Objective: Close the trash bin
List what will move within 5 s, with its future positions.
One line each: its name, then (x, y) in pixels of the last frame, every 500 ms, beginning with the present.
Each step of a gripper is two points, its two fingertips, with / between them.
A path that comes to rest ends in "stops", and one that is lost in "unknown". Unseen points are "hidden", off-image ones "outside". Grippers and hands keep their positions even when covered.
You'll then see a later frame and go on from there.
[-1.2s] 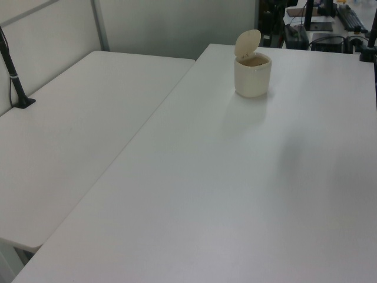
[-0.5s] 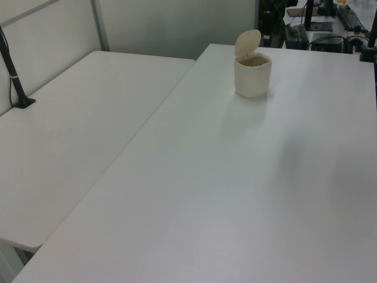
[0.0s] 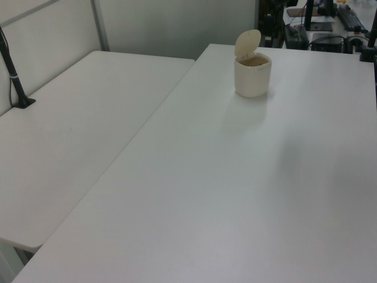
cream trash bin lid: (247, 44) (247, 44) (247, 44) (247, 44) (247, 44) (247, 44) (247, 44) (250, 50) (252, 58) stops
gripper: (274, 38)/(269, 47) (272, 45)/(271, 47) (267, 45)/(267, 45) (259, 18)/(259, 18) (253, 7)/(253, 7) (252, 18)/(252, 18) (249, 27)/(248, 27) (252, 43)/(252, 43) (256, 60)/(255, 61) (256, 62)/(255, 62) (251, 55)/(251, 55)

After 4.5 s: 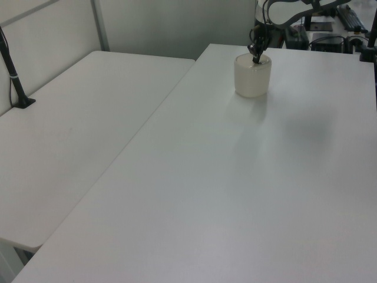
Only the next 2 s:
gripper: (255, 62)/(255, 62) (251, 55)/(250, 55) (260, 51)/(260, 52) (274, 42)/(271, 48) (277, 36)/(270, 47)

